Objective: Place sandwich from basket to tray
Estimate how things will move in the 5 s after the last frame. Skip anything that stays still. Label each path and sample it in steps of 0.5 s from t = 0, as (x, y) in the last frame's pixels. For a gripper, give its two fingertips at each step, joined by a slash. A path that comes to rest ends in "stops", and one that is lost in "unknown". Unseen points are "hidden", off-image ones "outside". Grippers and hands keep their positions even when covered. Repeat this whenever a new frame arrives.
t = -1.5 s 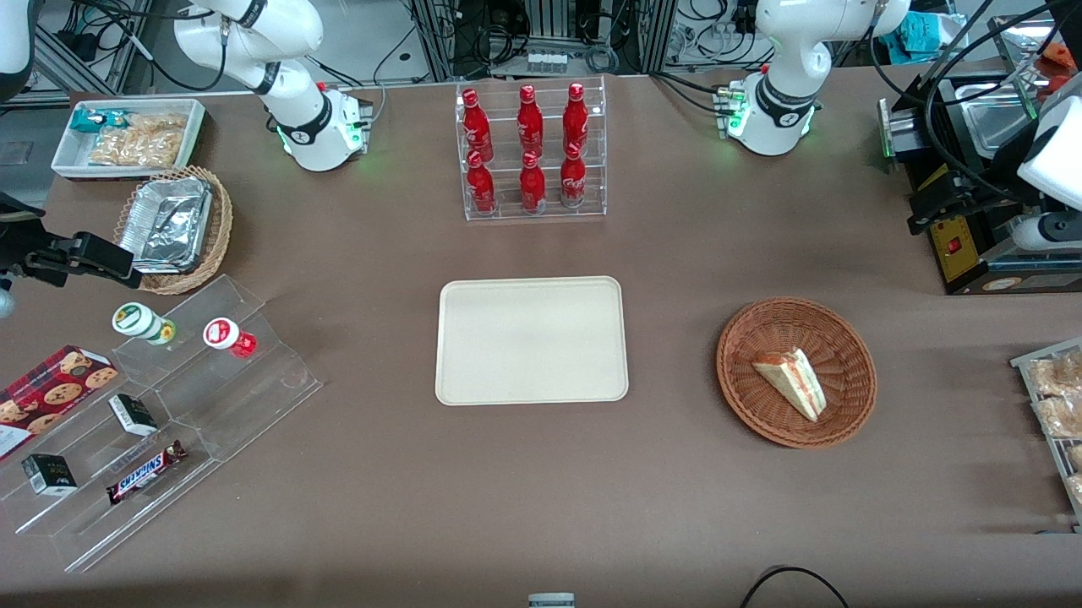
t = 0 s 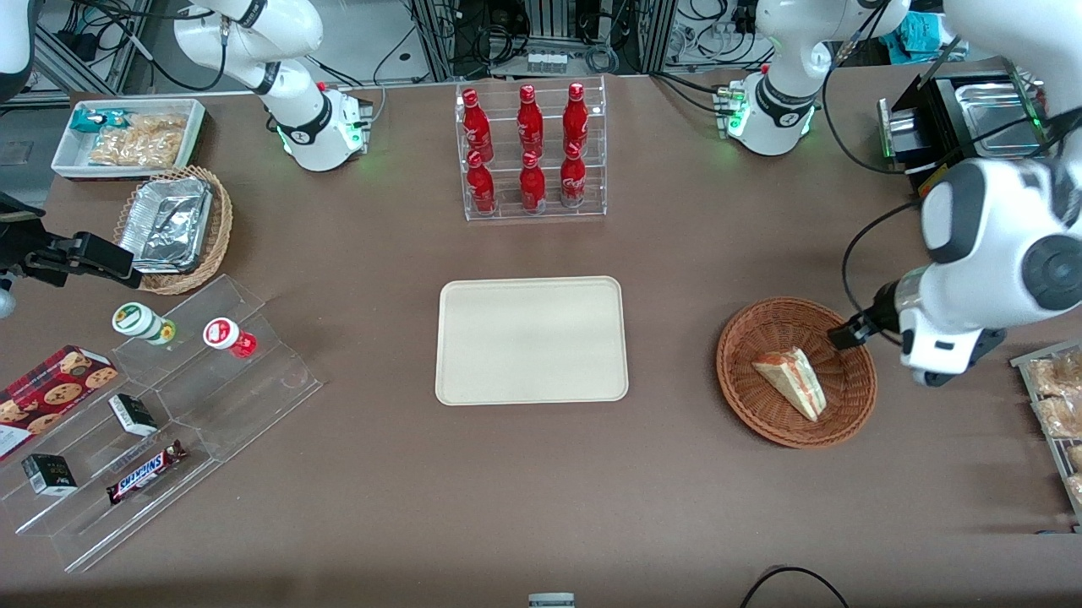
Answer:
wrapped triangular sandwich: (791, 382) (791, 382) (791, 382) (788, 384) (680, 357) (578, 339) (548, 338) (536, 338) stops
gripper: (833, 335)/(875, 304) (787, 374)/(819, 339) (775, 377)/(803, 344) (782, 372)/(791, 361) (678, 329)/(688, 323) (562, 310)/(574, 306) (537, 317)/(550, 314) (523, 320)/(550, 315) (555, 338)/(603, 325) (702, 301)/(761, 294) (843, 253)/(909, 251)

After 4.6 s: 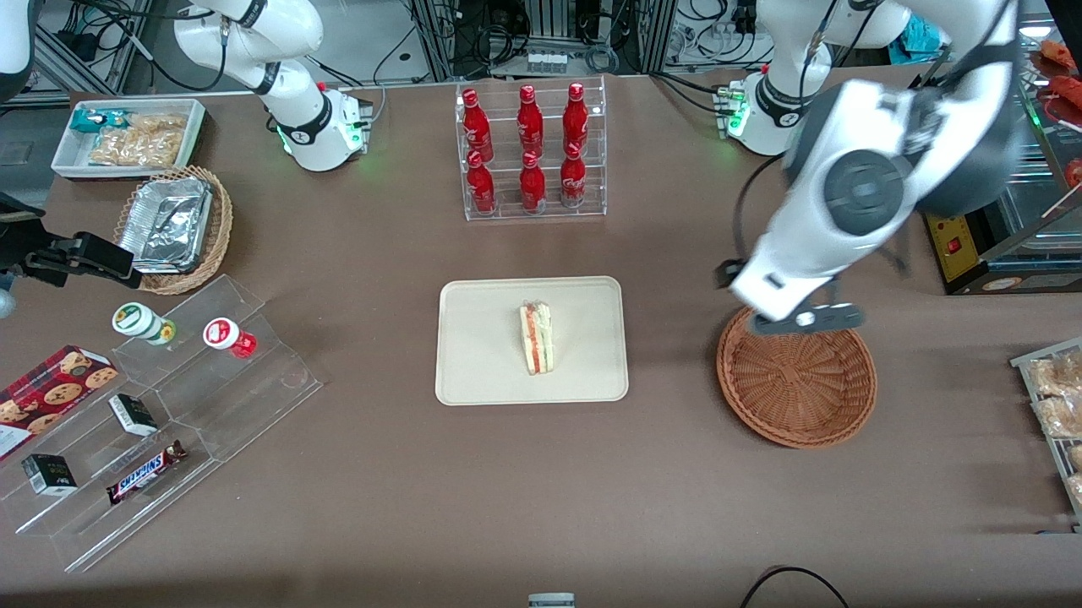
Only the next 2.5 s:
gripper: (733, 286)/(793, 281) (862, 248)/(929, 247) (915, 225)/(990, 219) (925, 222)/(1003, 216) stops

